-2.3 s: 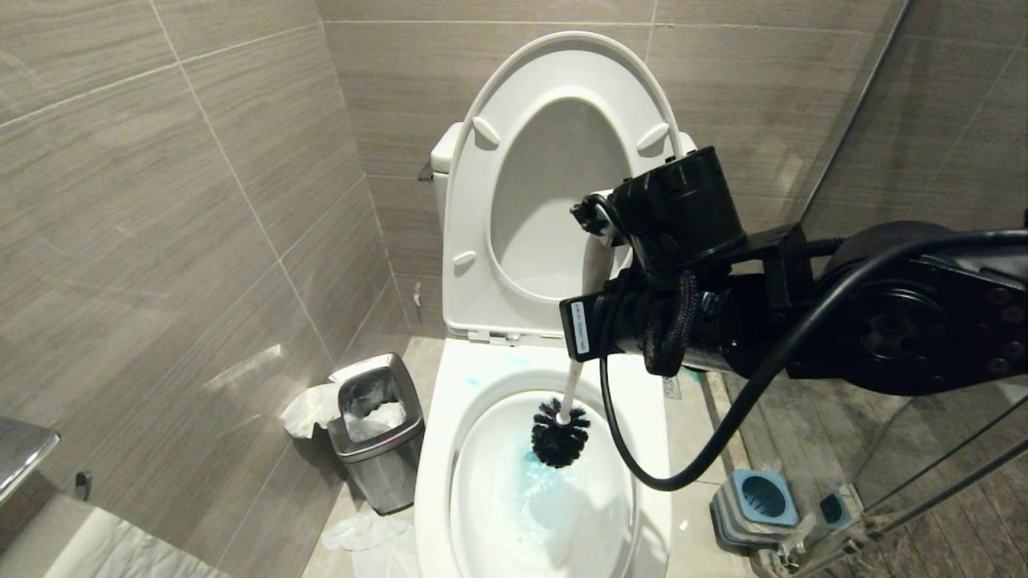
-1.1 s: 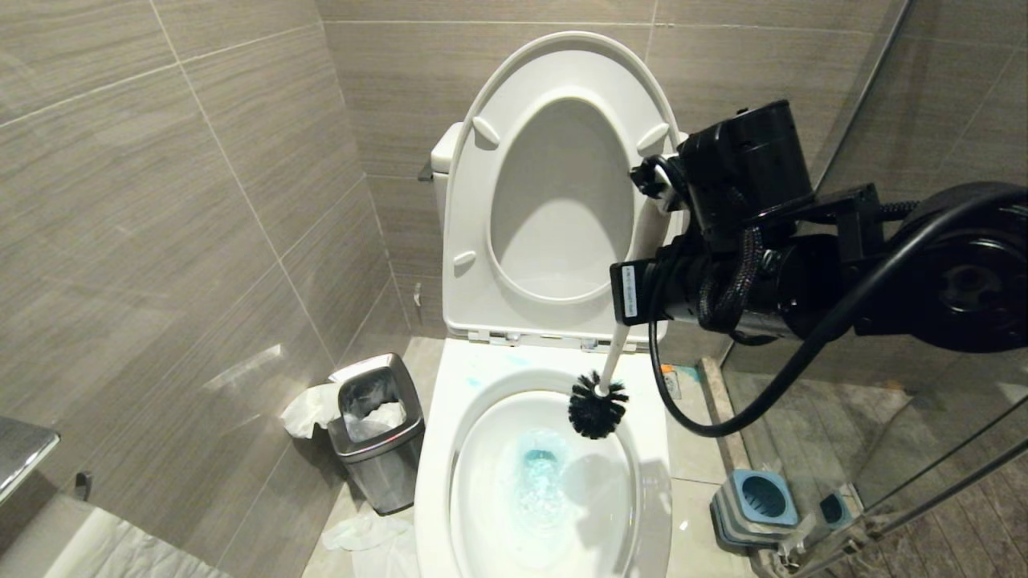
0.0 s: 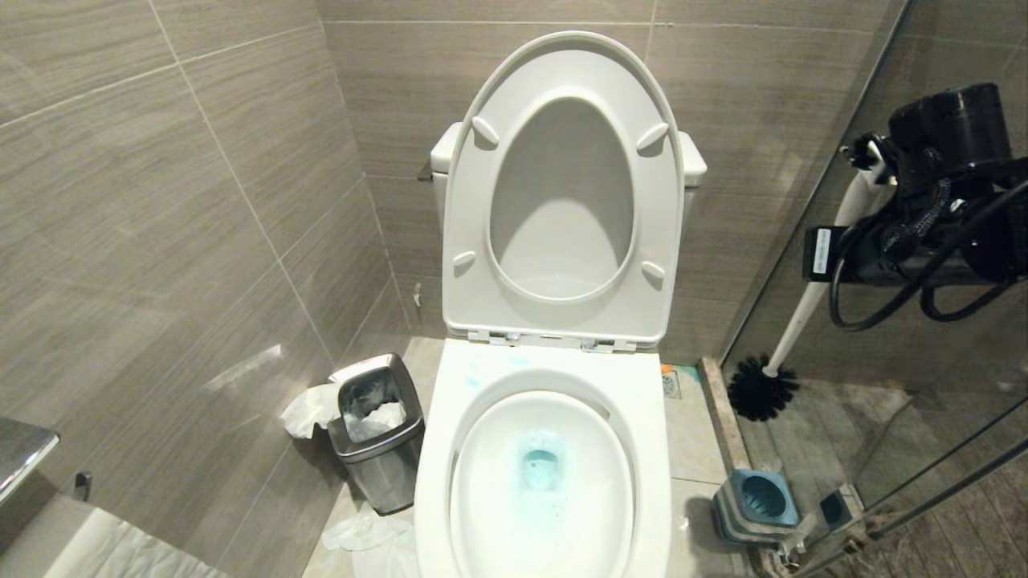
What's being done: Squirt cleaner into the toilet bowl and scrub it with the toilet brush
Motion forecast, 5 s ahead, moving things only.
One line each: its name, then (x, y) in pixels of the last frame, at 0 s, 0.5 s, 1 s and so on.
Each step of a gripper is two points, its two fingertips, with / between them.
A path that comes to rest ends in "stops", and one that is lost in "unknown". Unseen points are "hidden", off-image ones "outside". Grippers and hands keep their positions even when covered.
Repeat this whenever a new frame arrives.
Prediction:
white toilet brush with black bristles: (814, 291) (836, 338) (828, 368) (812, 391) (805, 420) (798, 436) (796, 446) (794, 456) stops
robot's right gripper: (815, 261)/(828, 261) (844, 308)/(857, 309) (837, 343)/(849, 345) (819, 365)/(830, 367) (816, 395)/(827, 397) (808, 408)/(818, 410) (807, 429)/(817, 431) (804, 431)/(814, 432) (785, 427)/(831, 433) (791, 435)/(853, 443) (810, 410)/(885, 417)

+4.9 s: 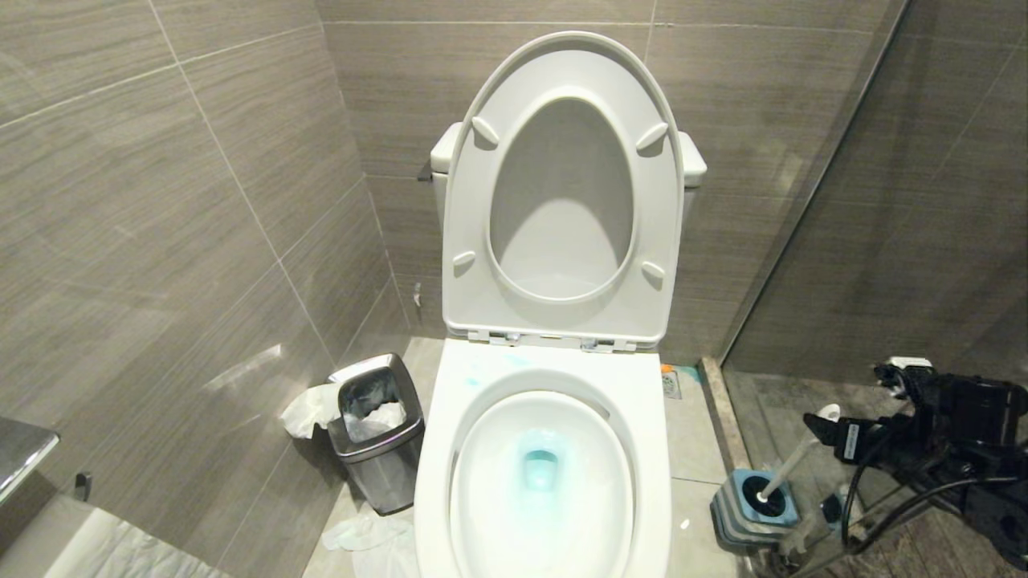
robot's right gripper: (809, 417)/(881, 425) (823, 350)/(902, 352) (852, 313)/(904, 310) (916, 283)/(917, 283) (1013, 259)/(1015, 259) outside outside stops

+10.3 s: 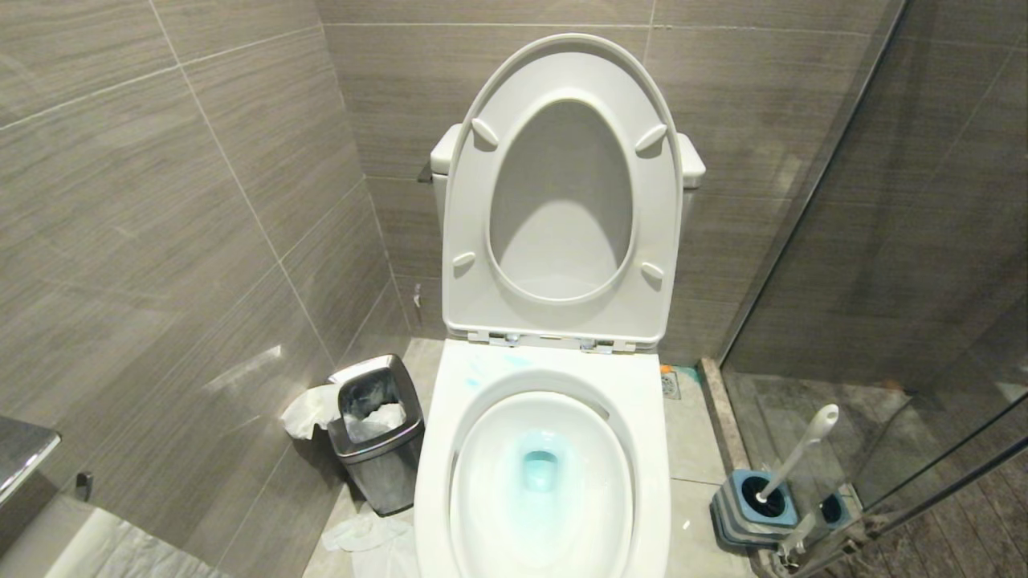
white toilet brush with black bristles: (792, 461) (792, 461) (792, 461) (792, 461) (792, 461) (794, 457) (803, 446) (821, 430) (831, 423) stops
white toilet seat and lid: (562, 191) (562, 191) (562, 191) (562, 191) (562, 191) (564, 181) (568, 156) (577, 120) (584, 104) stops
robot's left gripper: outside outside outside (300, 49)/(302, 49) (319, 76)/(321, 76) (317, 65)/(320, 65) (312, 28)/(315, 28) (309, 17)/(311, 17) (307, 6)/(309, 5) (359, 21)/(361, 21) (371, 50)/(373, 50)

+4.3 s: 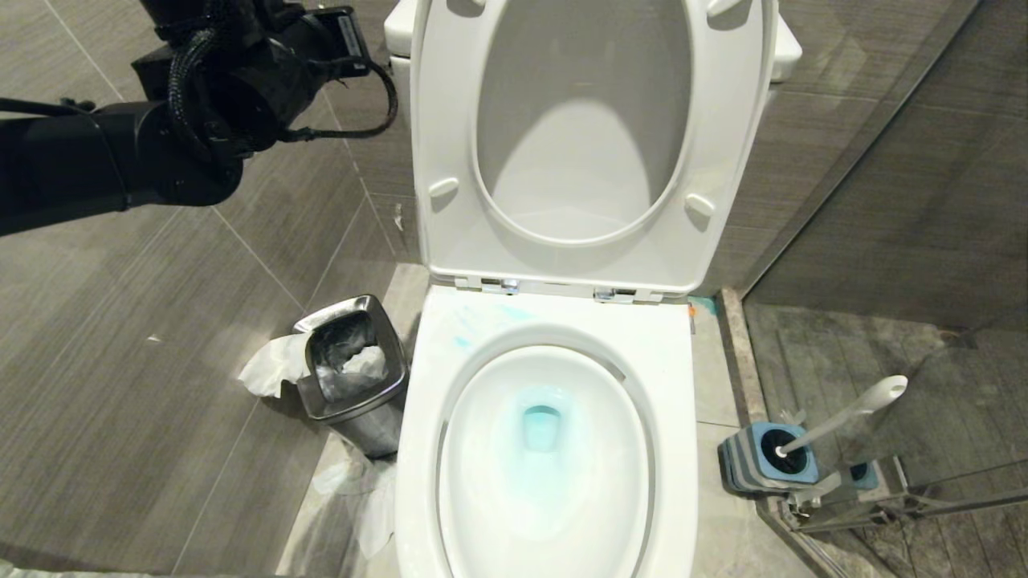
robot's left gripper: (336, 15)/(338, 14) (367, 34)/(369, 34) (380, 66)/(382, 66) (404, 100)/(406, 100) (414, 124)/(416, 124) (412, 119)/(414, 119) (400, 109)/(402, 109) (342, 77)/(344, 77) outside outside outside

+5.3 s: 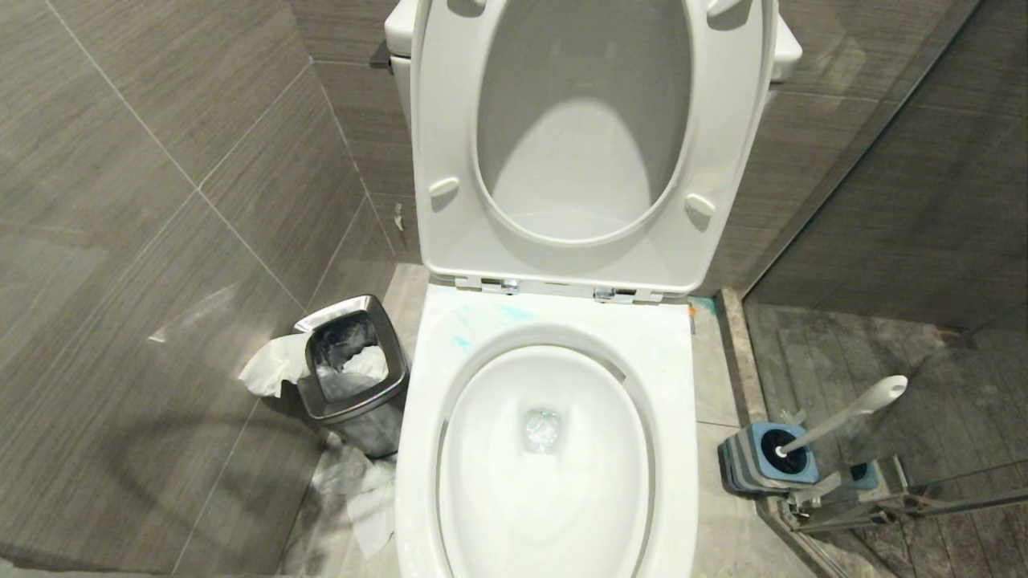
robot's left gripper: outside outside outside outside outside outside outside outside outside (432, 8)/(433, 8) (460, 18)/(461, 17)

